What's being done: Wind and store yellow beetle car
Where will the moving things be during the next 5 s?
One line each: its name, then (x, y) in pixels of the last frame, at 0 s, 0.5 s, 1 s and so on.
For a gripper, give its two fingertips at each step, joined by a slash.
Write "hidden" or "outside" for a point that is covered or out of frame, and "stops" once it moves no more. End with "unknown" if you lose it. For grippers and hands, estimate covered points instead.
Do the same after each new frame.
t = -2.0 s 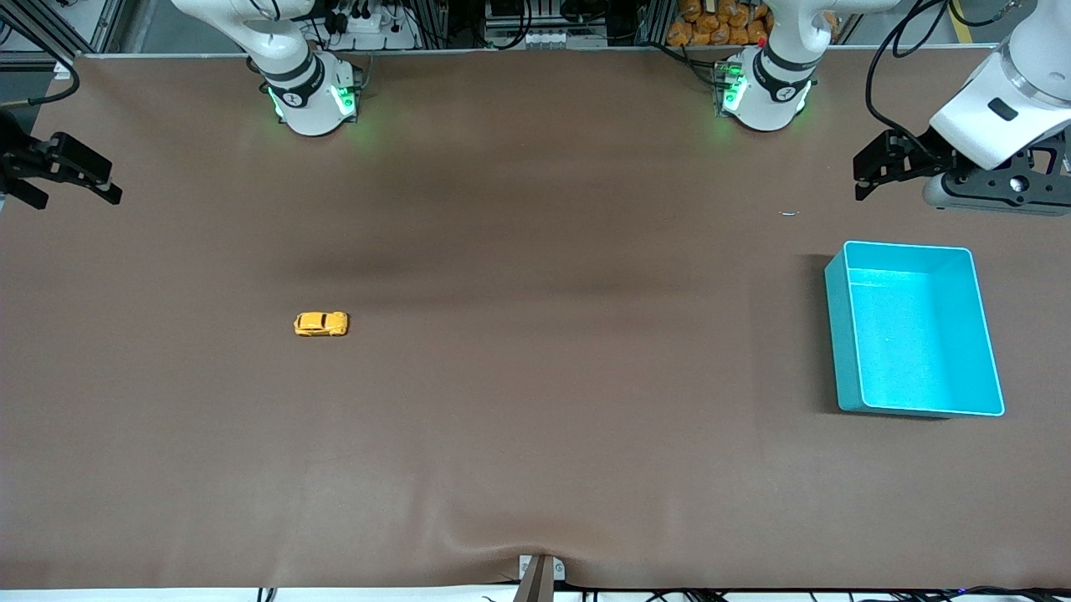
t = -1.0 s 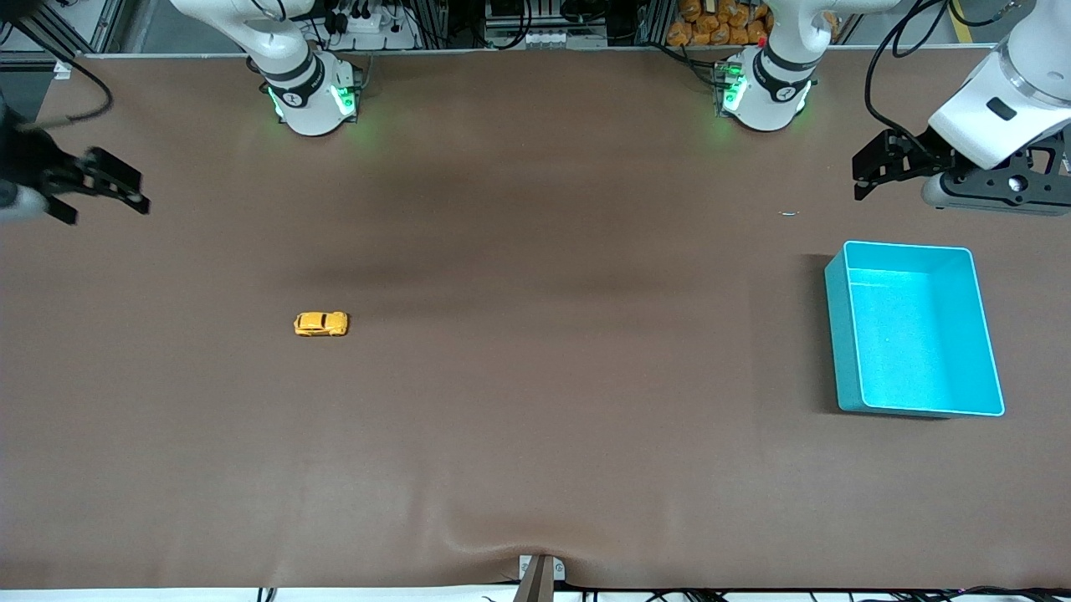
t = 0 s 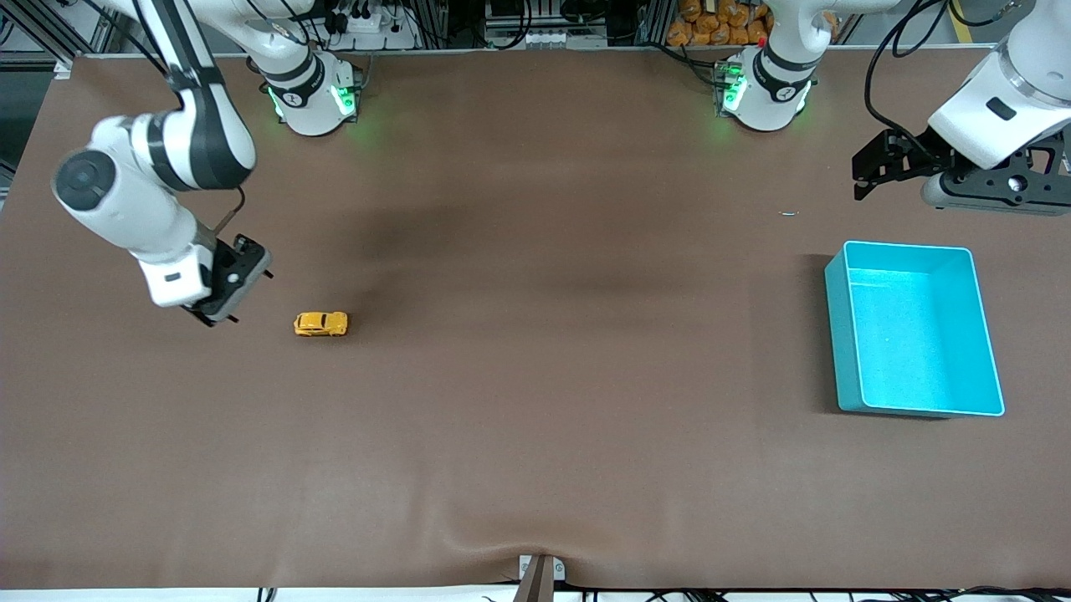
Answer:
yellow toy beetle car: (321, 324) (321, 324) (321, 324) (321, 324) (321, 324) (321, 324) (318, 324) (314, 324) (310, 324) (299, 324) (285, 323)
robot's right gripper: (236, 318)/(267, 277) (283, 325)/(297, 282) (301, 330)/(308, 293) (309, 337)/(315, 302) (317, 335)/(322, 306) (319, 333)/(323, 307) (319, 332)/(322, 311) (317, 331)/(320, 311) (310, 332)/(313, 312) (303, 332)/(307, 312) (281, 333)/(284, 313)

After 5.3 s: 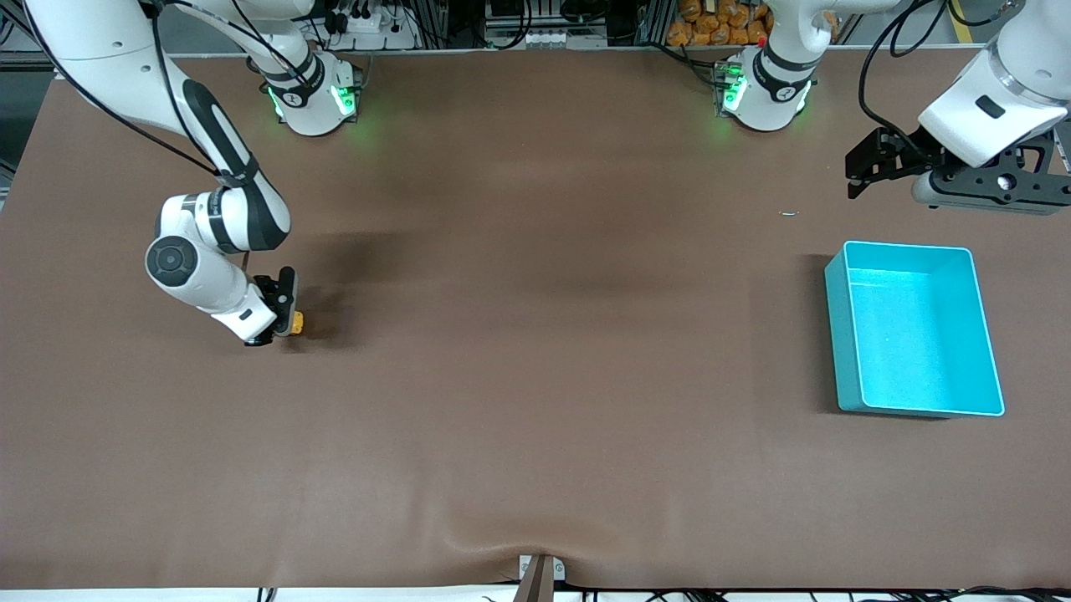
yellow toy beetle car: (278, 323) (259, 323) (246, 323) (243, 323) (239, 323) (267, 322) (375, 318) (593, 305) (764, 280) (797, 274) (797, 274)
robot's left gripper: (853, 192)/(927, 201) (853, 192)/(927, 201) (853, 192)/(927, 201) (853, 192)/(927, 201) (853, 192)/(927, 201) (853, 192)/(927, 201) (853, 192)/(927, 201) (854, 193)/(928, 202) (850, 232)/(916, 226) (808, 244)/(863, 223) (783, 237)/(815, 201)
robot's right gripper: (276, 333)/(278, 313) (257, 334)/(259, 314) (244, 332)/(247, 312) (241, 332)/(244, 312) (237, 332)/(240, 312) (226, 336)/(231, 309) (196, 349)/(203, 305) (191, 347)/(199, 304) (191, 347)/(200, 304) (166, 361)/(184, 315) (111, 381)/(153, 330)

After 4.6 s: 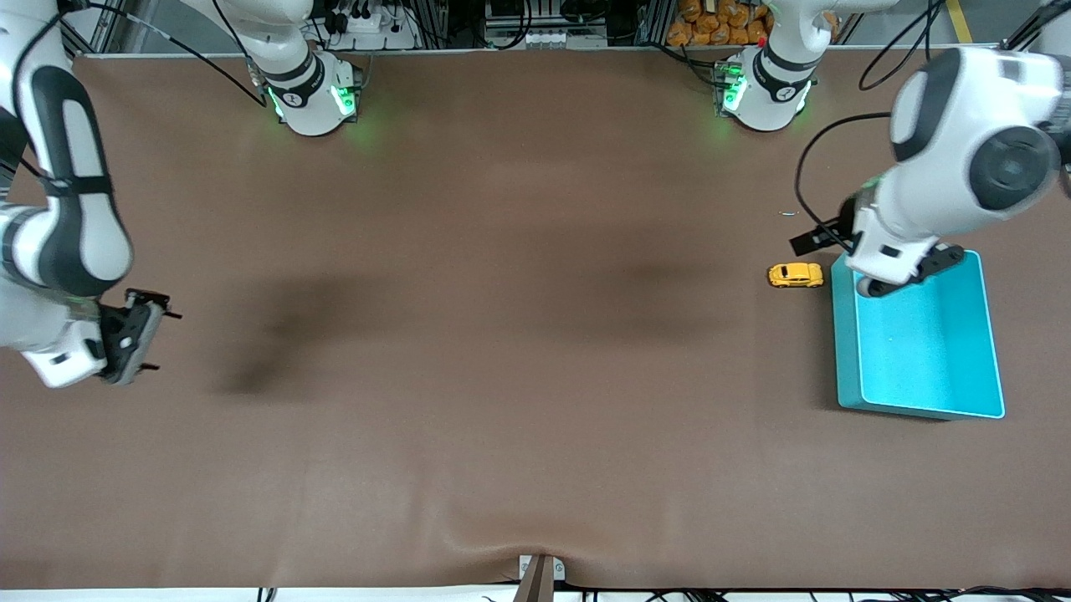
yellow toy beetle car: (797, 274) (797, 274) (797, 274) (797, 274) (795, 275) (790, 282) (829, 294) (867, 307) (899, 317) (919, 325) (910, 334)
robot's left gripper: (801, 243)/(854, 220) (789, 242)/(817, 204) (825, 268)/(835, 225) (799, 283)/(802, 243) (803, 292)/(801, 262) (780, 293)/(779, 274) (799, 310)/(801, 289) (872, 326)/(880, 305) (878, 331)/(898, 318) (907, 332)/(931, 327) (895, 342)/(919, 340)
robot's right gripper: (156, 365)/(177, 318) (109, 376)/(154, 326) (77, 339)/(136, 298) (8, 274)/(84, 255) (5, 250)/(81, 238) (8, 219)/(81, 212) (7, 219)/(80, 214) (2, 218)/(74, 213) outside/(65, 212) stops

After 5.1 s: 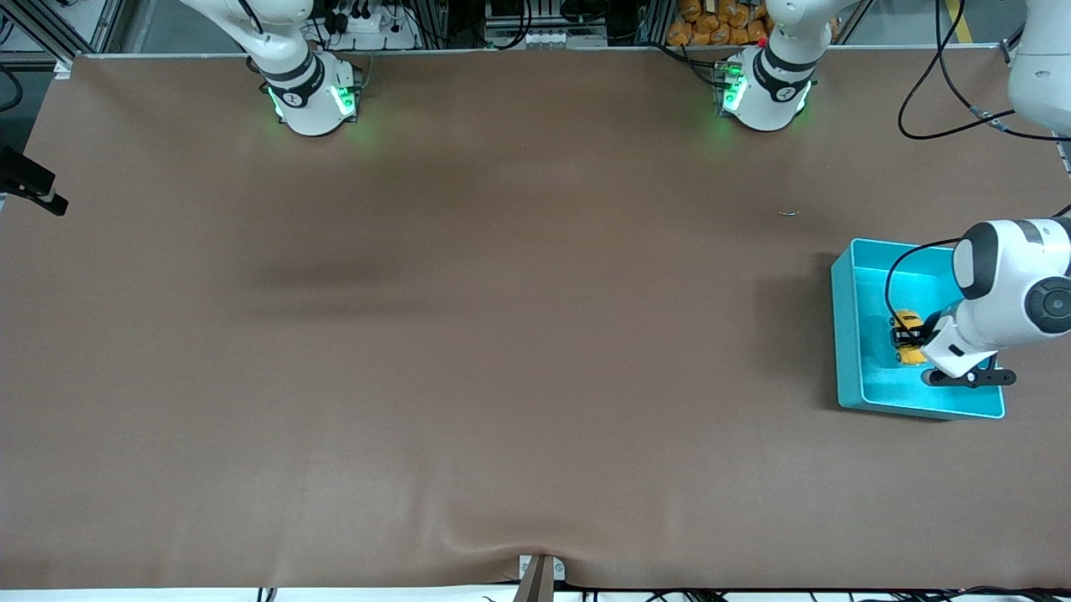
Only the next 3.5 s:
robot's left gripper: (897, 343)/(920, 342) (899, 345)/(922, 345) (892, 347)/(935, 351) (918, 326)/(979, 330) (931, 254)/(1001, 257) (934, 220)/(1006, 223) stops

